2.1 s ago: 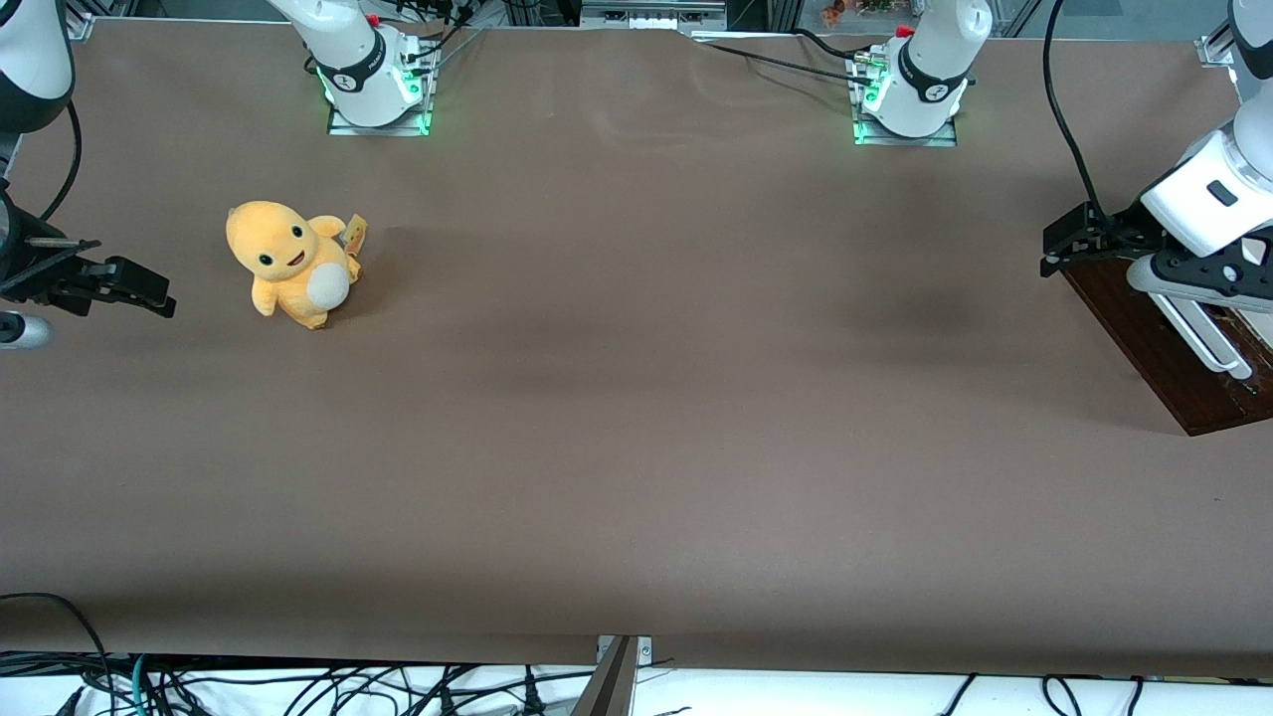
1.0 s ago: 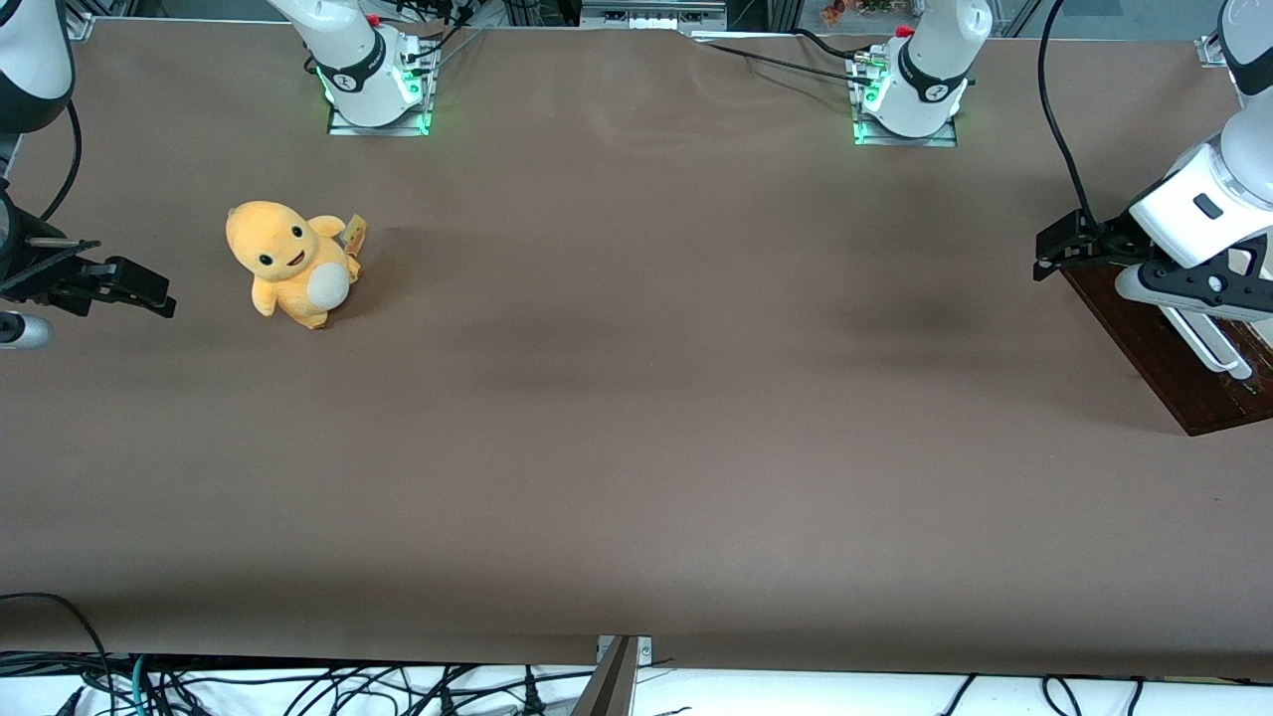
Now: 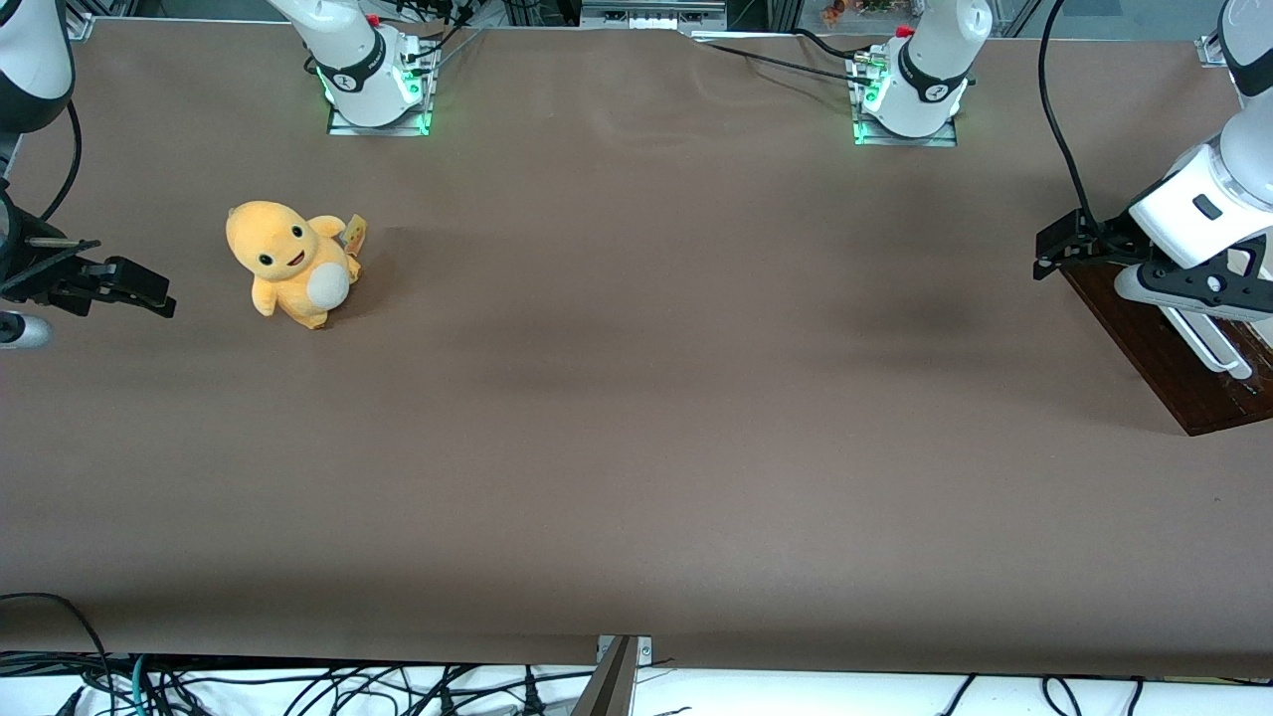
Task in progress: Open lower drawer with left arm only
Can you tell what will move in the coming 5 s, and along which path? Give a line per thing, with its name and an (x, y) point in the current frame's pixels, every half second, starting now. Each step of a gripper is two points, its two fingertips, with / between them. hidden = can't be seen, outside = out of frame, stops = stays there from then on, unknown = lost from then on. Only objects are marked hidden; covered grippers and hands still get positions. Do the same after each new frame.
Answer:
gripper: (1037, 273)/(1115, 288) (1036, 272)/(1114, 287) (1029, 294)/(1102, 303) (1055, 324)/(1130, 322) (1109, 335)/(1184, 332) (1135, 335)/(1201, 331) (1174, 330)/(1221, 326) (1180, 330)/(1208, 328) (1185, 330)/(1201, 328) stops

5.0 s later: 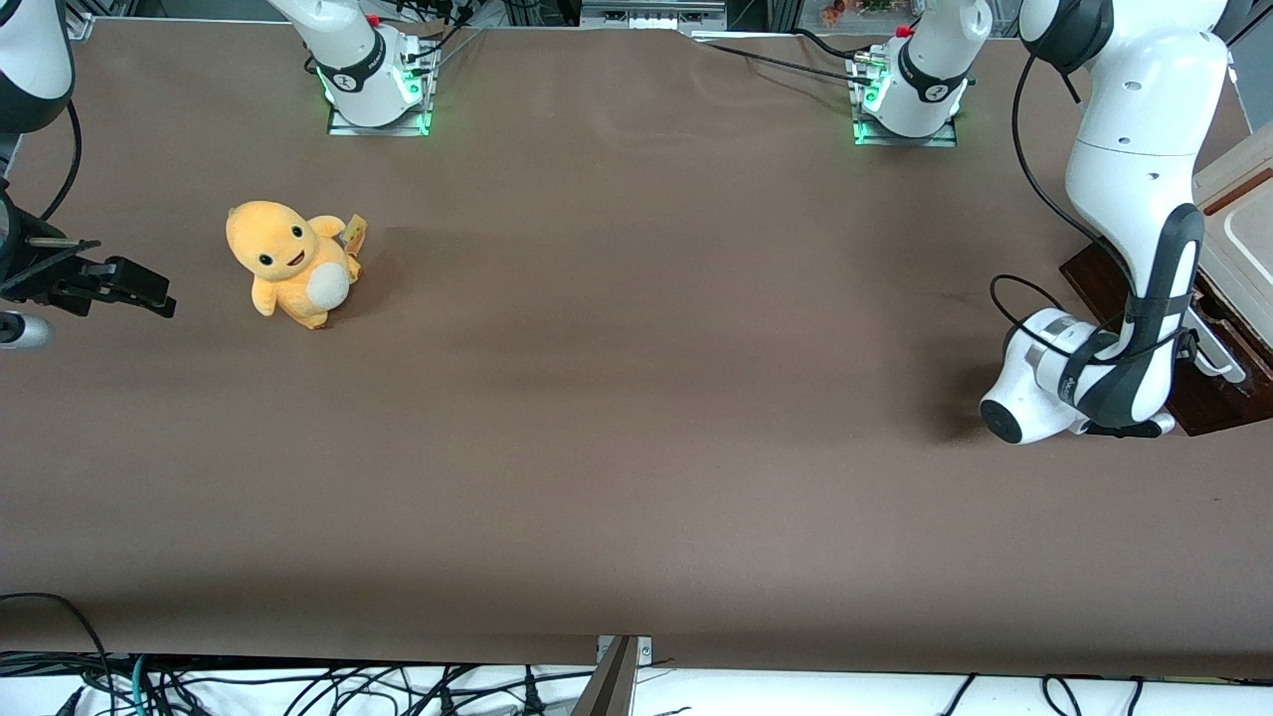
dark wooden lower drawer with white handle: (1217, 324) (1211, 326) (1206, 326) (1195, 328) (1190, 328) stops
gripper: (1177, 335)/(1194, 333) (1171, 338)/(1187, 337) (1162, 343)/(1178, 341) (1147, 349)/(1162, 348) (1142, 350)/(1157, 349) (1131, 354)/(1150, 352) (1096, 362)/(1157, 356) (1016, 379)/(1081, 357) (1012, 379)/(1075, 348) (1067, 340)/(1144, 343) (1086, 290)/(1171, 306)

